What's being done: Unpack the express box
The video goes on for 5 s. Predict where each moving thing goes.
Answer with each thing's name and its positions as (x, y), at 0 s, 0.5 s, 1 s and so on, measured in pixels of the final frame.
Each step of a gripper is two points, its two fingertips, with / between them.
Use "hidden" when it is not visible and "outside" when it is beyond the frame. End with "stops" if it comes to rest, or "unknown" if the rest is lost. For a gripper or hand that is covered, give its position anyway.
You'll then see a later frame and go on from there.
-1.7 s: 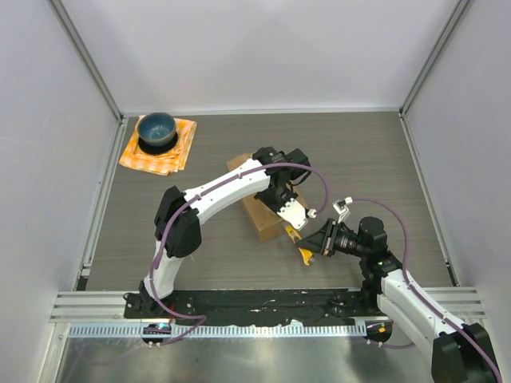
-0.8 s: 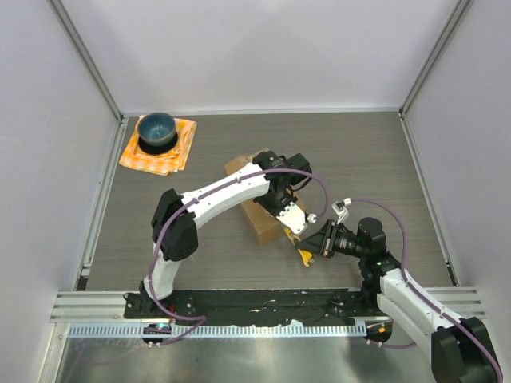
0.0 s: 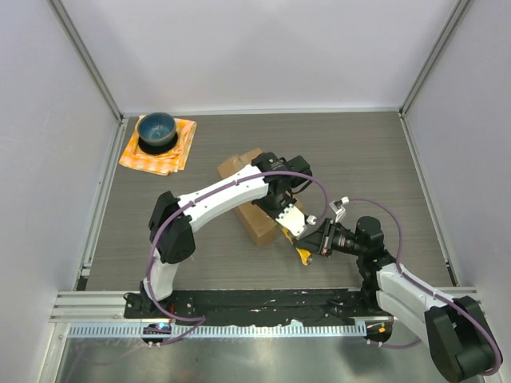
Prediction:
brown cardboard box: (260, 196) (252, 209) (243, 222) (236, 232) (236, 232) (238, 231) (236, 229) (224, 230) (224, 230) (224, 231) (224, 225)
yellow utility knife: (297, 246) (299, 246) (302, 246) (303, 247) (303, 243) (300, 230) (294, 231) (283, 241) (287, 248) (289, 251) (290, 252)
robot's left gripper: (265, 206)/(264, 206) (266, 214)/(266, 215) (264, 224)/(264, 224) (254, 211)/(254, 211) (258, 202)/(252, 210) (259, 201)/(250, 229) (261, 187)/(253, 214) (269, 203)/(260, 232) (246, 219)/(244, 244) (239, 224)/(239, 249) (232, 236)/(217, 250)
robot's right gripper: (295, 244)/(295, 244) (293, 236)/(293, 237) (294, 231)/(294, 231) (299, 247)/(300, 247) (298, 240)/(299, 240) (296, 227)/(297, 227) (292, 225)/(293, 225) (281, 240)/(282, 240) (285, 250)/(287, 250) stops

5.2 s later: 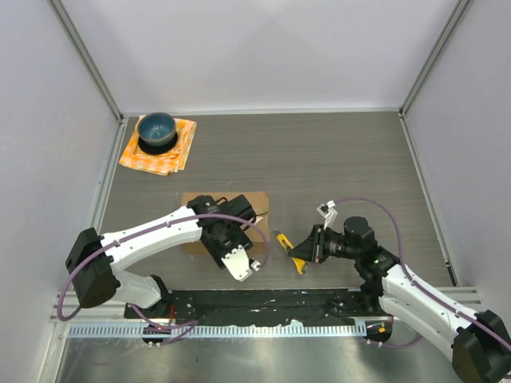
brown cardboard box: (224, 223) (237, 218) (242, 216) stops
yellow utility knife: (291, 253) (293, 257) (296, 247) (297, 228) hidden hidden (297, 256) (296, 256) (294, 258) stops
robot's left gripper: (232, 235)/(217, 246) (231, 230)/(230, 230) (227, 226)/(221, 230) (246, 206)/(244, 229) (238, 221)/(243, 244) (223, 220)/(231, 245) (206, 199)/(221, 218) (209, 187)/(224, 200) (212, 188)/(225, 200) stops
robot's right gripper: (289, 254)/(290, 253) (292, 257)/(293, 256) (294, 261)/(296, 260) (289, 236)/(291, 235) (301, 220)/(303, 217) (312, 235)/(313, 232) (302, 255)/(302, 251) (298, 255)/(298, 252) (293, 260)/(293, 257) (292, 256)/(292, 254) (292, 254)/(292, 252)

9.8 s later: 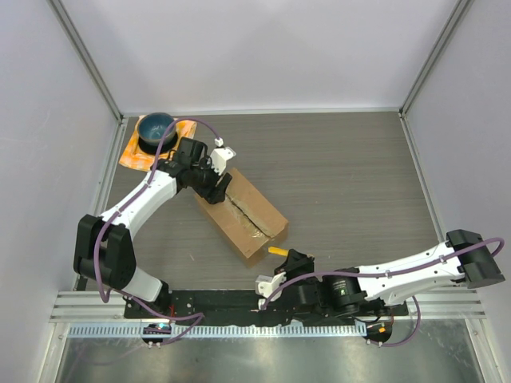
brown cardboard box: (242, 216) (241, 217) (240, 218) (238, 221) (237, 224) (237, 225) (241, 225) (246, 226) stops
yellow utility knife: (290, 255) (290, 251) (288, 249) (277, 253) (276, 246) (279, 234) (283, 231) (286, 227) (280, 234) (279, 235) (284, 232)
robot's left gripper: (214, 189)/(225, 199) (214, 189)/(224, 200) (214, 189)/(223, 199) (219, 191)/(223, 195) (219, 191)/(226, 197) (218, 188)/(229, 207) (227, 209)/(230, 235) (249, 203)/(250, 232) (262, 154)/(263, 174) (283, 193)/(276, 212) (280, 207)/(274, 226)
robot's right gripper: (290, 253)/(290, 251) (292, 250)/(291, 248) (290, 248)/(290, 245) (283, 250)/(282, 248) (269, 255)/(270, 253) (279, 236)/(281, 234) (305, 202)/(308, 201) (287, 224)/(289, 224) (280, 243)/(281, 242) (277, 234)/(278, 233) (282, 232)/(283, 231)

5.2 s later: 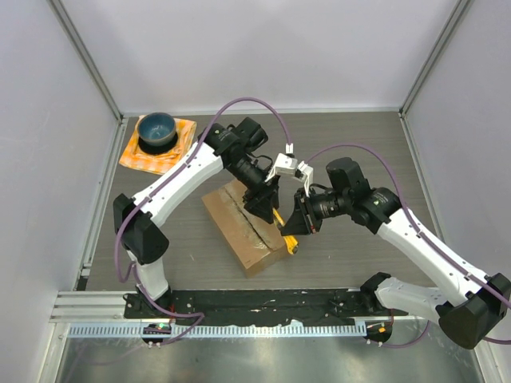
yellow utility knife: (285, 231) (286, 228) (282, 199) (271, 142) (271, 116) (275, 123) (274, 121) (281, 131) (303, 170) (307, 186) (295, 205)
robot's left gripper: (278, 209)/(274, 223) (274, 217)/(274, 218) (267, 182)/(267, 182) (253, 140)/(253, 140) (254, 118)/(254, 118) (258, 129)/(257, 129) (257, 130)/(257, 130) (253, 131)/(256, 146) (229, 214)/(226, 245) (220, 234)/(213, 263) (192, 207)/(207, 229)
robot's right gripper: (282, 232)/(283, 231) (283, 231)/(284, 229) (281, 213)/(291, 203) (284, 184)/(298, 170) (263, 158)/(273, 144) (257, 129)/(265, 117) (255, 123)/(257, 120) (269, 129)/(272, 127) (292, 171)/(297, 170) (298, 182)/(302, 182) (284, 201)/(288, 199)

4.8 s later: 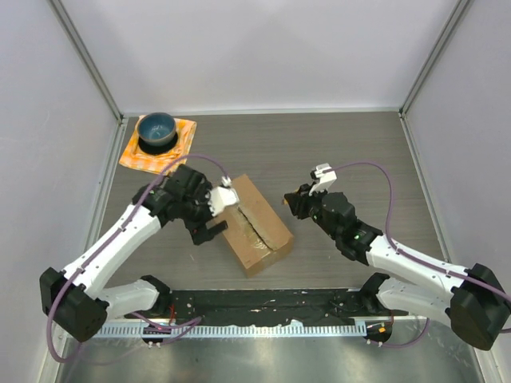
brown cardboard box: (247, 226) (242, 227) (233, 225) (233, 225) (233, 227) (231, 231) stops
yellow utility knife: (296, 199) (291, 219) hidden (248, 255) (229, 278) (227, 287) (238, 282) (228, 288) (222, 295) (226, 298) (227, 300)
robot's left gripper: (202, 211)/(212, 238) (208, 197)/(222, 214) (226, 178)/(236, 194) (226, 178)/(234, 191) (227, 185)/(230, 188) (220, 187)/(233, 199) (202, 191)/(212, 204) (197, 211)/(199, 235) (210, 210)/(211, 237) (215, 205)/(217, 231) (219, 206)/(221, 231)
robot's right gripper: (287, 195)/(291, 193) (277, 214)/(282, 212) (278, 221)/(283, 218) (232, 252)/(234, 246) (215, 278)/(215, 272) (218, 287)/(217, 281) (231, 280)/(231, 274) (222, 285)/(222, 280) (215, 288)/(213, 284) (226, 294)/(223, 293) (218, 295)/(216, 294)

